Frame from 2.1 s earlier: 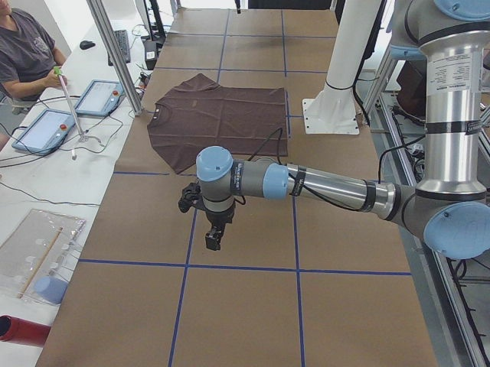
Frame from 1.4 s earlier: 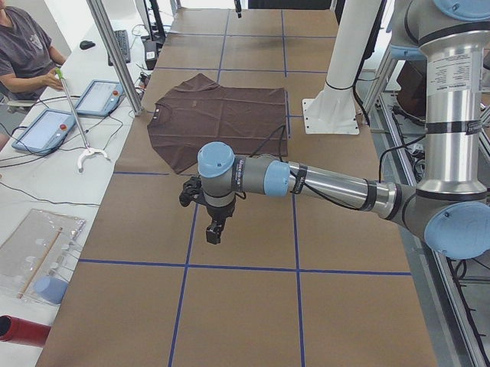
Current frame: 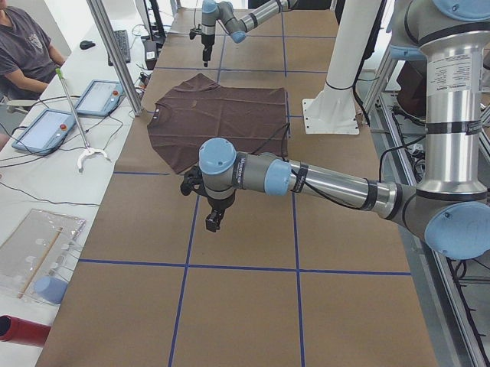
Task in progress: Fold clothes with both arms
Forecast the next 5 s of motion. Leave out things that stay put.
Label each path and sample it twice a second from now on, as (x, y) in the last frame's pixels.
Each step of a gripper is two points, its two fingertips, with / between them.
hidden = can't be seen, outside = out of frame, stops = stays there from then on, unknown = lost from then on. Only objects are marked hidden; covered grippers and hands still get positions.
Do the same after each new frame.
robot's left gripper: (216, 227)/(229, 203) (216, 225)/(229, 202) (216, 225)/(228, 202) (216, 225)/(229, 202) (217, 225)/(229, 201) (217, 225)/(229, 201) (216, 222)/(228, 199) (205, 191)/(213, 168) (201, 156)/(203, 138) (183, 171)/(184, 157) (176, 175)/(177, 164)
robot's right gripper: (205, 68)/(208, 63) (200, 76)/(203, 71) (200, 77)/(202, 72) (200, 75)/(201, 75) (200, 78)/(200, 78) (195, 90)/(195, 90) (190, 94)/(190, 93) (193, 91)/(197, 86) (209, 75)/(213, 71) (222, 62)/(226, 58) (223, 60)/(227, 57)

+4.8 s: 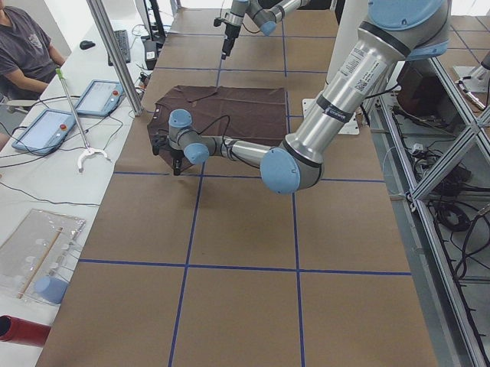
robot's left gripper: (176, 175)/(177, 162) (175, 175)/(176, 165) (175, 174)/(176, 167) (175, 167)/(175, 166) (175, 146)/(175, 145) (179, 129)/(179, 129) (176, 129)/(175, 129) (185, 127)/(185, 121) (210, 127)/(210, 115) (222, 129)/(221, 116) (223, 129)/(221, 116)
robot's right gripper: (223, 60)/(227, 57) (223, 60)/(227, 57) (223, 60)/(227, 57) (223, 60)/(227, 57) (223, 60)/(227, 57) (223, 60)/(227, 57) (223, 61)/(227, 58) (224, 63)/(229, 60) (247, 79)/(254, 75) (268, 85)/(276, 81) (277, 89)/(284, 85)

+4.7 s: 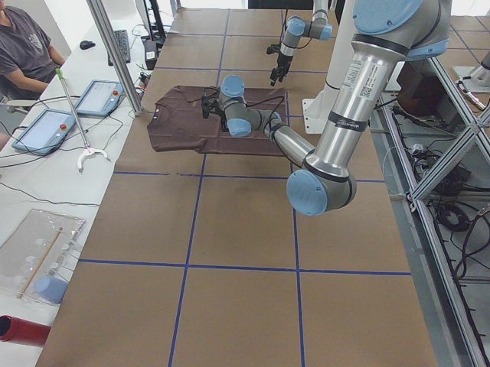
robot's left gripper: (222, 129)/(221, 115) (223, 129)/(221, 116) (223, 130)/(221, 116) (223, 130)/(221, 116) (247, 138)/(243, 122) (279, 152)/(272, 139) (289, 157)/(282, 146) (289, 158)/(283, 149) (287, 157)/(284, 152) (285, 150)/(285, 150) (295, 138)/(295, 138)
robot's right gripper: (272, 86)/(279, 82) (278, 90)/(285, 86) (280, 91)/(285, 87) (283, 90)/(283, 90) (283, 88)/(283, 88) (283, 87)/(283, 87) (283, 87)/(283, 87) (283, 87)/(283, 87) (283, 87)/(283, 86) (283, 87)/(283, 86) (289, 80)/(289, 80)

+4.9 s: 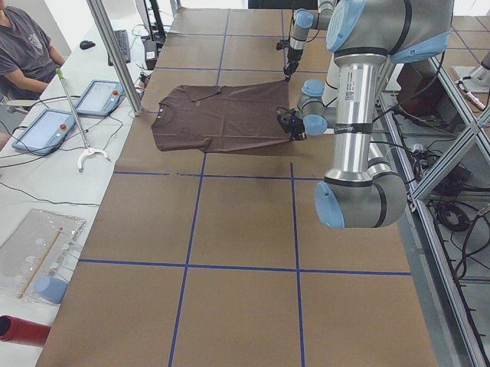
dark brown T-shirt: (220, 118) (222, 118) (224, 119) (219, 119) (212, 119) (208, 120) stops
robot's left gripper: (292, 140)/(292, 140) (309, 127)/(309, 127) (275, 121)/(274, 121) (228, 128)/(228, 128) (198, 135)/(197, 135) (188, 147)/(188, 147) (186, 147)/(186, 146) (186, 145)/(185, 144) (192, 139)/(191, 131) (195, 135)/(194, 126) (196, 133)/(194, 124)
robot's right gripper: (287, 82)/(287, 82) (293, 71)/(293, 70) (271, 70)/(271, 70) (233, 74)/(233, 74) (203, 75)/(204, 75) (194, 81)/(194, 80) (192, 80)/(192, 80) (191, 81)/(193, 80) (205, 79)/(209, 77) (226, 83)/(233, 80) (234, 85)/(241, 82)

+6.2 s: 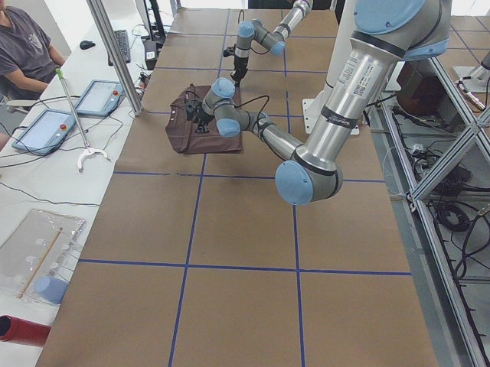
dark brown T-shirt: (206, 120) (232, 113) (257, 105) (269, 102) (269, 102) (269, 102) (269, 102) (269, 102) (264, 103) (248, 108) (231, 119)
robot's left gripper: (196, 132)/(195, 123) (200, 123)/(198, 114) (207, 112)/(205, 101) (223, 121)/(220, 111) (247, 131)/(243, 122) (260, 136)/(256, 128) (264, 139)/(260, 131) (264, 138)/(262, 134) (261, 135)/(261, 134) (227, 131)/(227, 131) (182, 124)/(182, 124)
robot's right gripper: (237, 86)/(237, 86) (268, 73)/(268, 73) (309, 74)/(309, 74) (299, 76)/(302, 72) (261, 63)/(269, 60) (244, 63)/(253, 62) (243, 64)/(253, 62) (243, 64)/(253, 62) stops

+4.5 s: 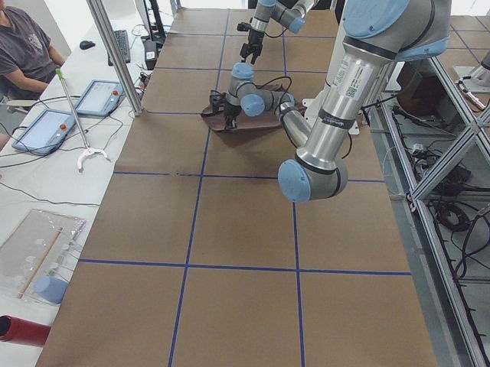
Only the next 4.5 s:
dark brown T-shirt: (247, 109) (231, 119) (227, 121) stops
robot's left gripper: (225, 131)/(225, 131) (181, 124)/(181, 123) (187, 119)/(185, 110) (200, 116)/(199, 107) stops
robot's right gripper: (242, 66)/(252, 65) (242, 66)/(251, 66) (238, 75)/(247, 74) (247, 93)/(253, 88) (259, 107)/(261, 98) (268, 111)/(268, 100) (270, 107)/(268, 96) (269, 95)/(266, 85) (264, 100)/(268, 92) (265, 106)/(270, 103)

